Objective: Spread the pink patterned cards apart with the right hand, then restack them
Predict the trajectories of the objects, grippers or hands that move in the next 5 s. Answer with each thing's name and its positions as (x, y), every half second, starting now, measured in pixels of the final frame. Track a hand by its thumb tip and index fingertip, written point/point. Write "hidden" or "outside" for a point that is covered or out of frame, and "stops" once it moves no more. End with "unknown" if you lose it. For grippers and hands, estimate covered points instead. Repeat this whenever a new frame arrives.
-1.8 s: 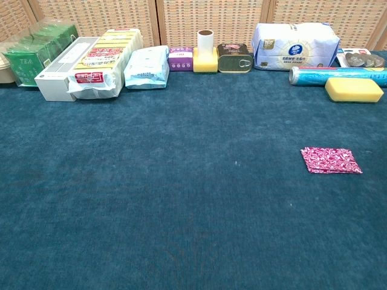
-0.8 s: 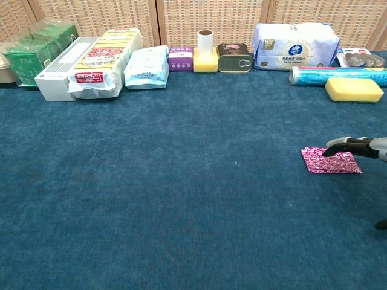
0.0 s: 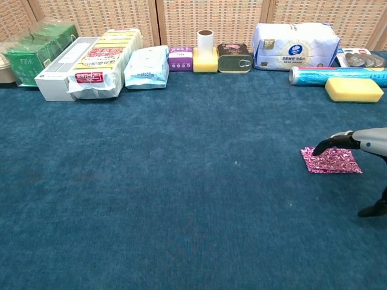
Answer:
pink patterned card: (331, 159) (326, 159) (308, 158) (290, 158) (281, 169) (281, 169) (281, 169) (281, 169) (279, 170) (274, 172) (269, 176)
pink patterned card: (330, 161) (328, 162) (328, 162) (327, 161) (327, 161) (327, 161) (327, 161) (327, 161) (321, 160) (310, 159) (289, 148)
right robot hand: (359, 214)/(313, 155) (353, 221)/(308, 163) (324, 224)/(283, 166) (296, 227)/(258, 170) (299, 215)/(255, 151) (326, 203)/(283, 143) (354, 196)/(310, 138) (368, 203)/(323, 146) (360, 206)/(318, 151) (344, 201)/(306, 148) (329, 196)/(294, 144)

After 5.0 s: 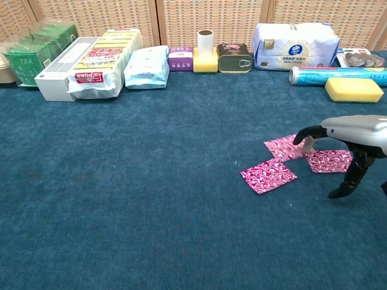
pink patterned card: (331, 161) (331, 161) (331, 161) (331, 161) (331, 161) (331, 161) (331, 161) (331, 161) (330, 161) (328, 161) (314, 156)
right robot hand: (329, 196)/(294, 144) (335, 188)/(299, 135) (342, 180)/(309, 130) (345, 175)/(320, 133) (341, 178)/(320, 140) (339, 178)/(323, 145) (337, 176)/(327, 149) (336, 176)/(325, 149) (335, 175)/(324, 149) (333, 174)/(322, 149) (321, 168)/(310, 144)

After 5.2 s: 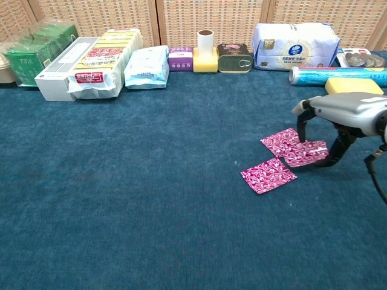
pink patterned card: (306, 153) (276, 149) (267, 173) (267, 173) (274, 169) (275, 168) (273, 171) stops
right robot hand: (314, 164)/(302, 141) (286, 158)/(272, 138) (278, 182)/(261, 161) (278, 182)/(261, 162) (285, 178)/(268, 158) (288, 177)/(268, 156) (290, 178)/(262, 154) (291, 178)/(266, 158) (285, 164)/(258, 144) (286, 156)/(254, 133) (290, 154)/(257, 129)

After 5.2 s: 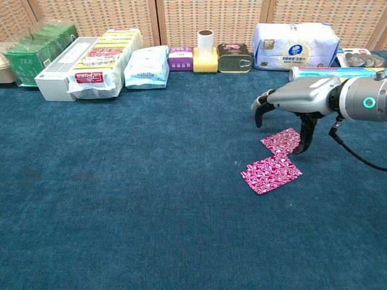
pink patterned card: (285, 143) (285, 143) (285, 143) (285, 143) (285, 143) (287, 143) (289, 141) (291, 135) (292, 153) (285, 169) (279, 172)
right robot hand: (292, 153)/(259, 127) (297, 156)/(265, 131) (295, 157)/(265, 133) (295, 156)/(267, 134) (296, 156)/(269, 134) (295, 156)/(272, 137) (294, 154)/(275, 137) (296, 149)/(277, 130) (297, 167)/(277, 145) (287, 184)/(269, 160) (286, 190)/(263, 162)

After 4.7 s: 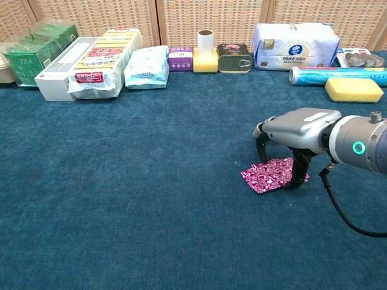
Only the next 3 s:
right robot hand: (283, 187)/(265, 163) (288, 192)/(261, 161) (281, 194)/(255, 168) (275, 193)/(247, 165) (276, 184)/(237, 144) (302, 126)/(267, 71) outside

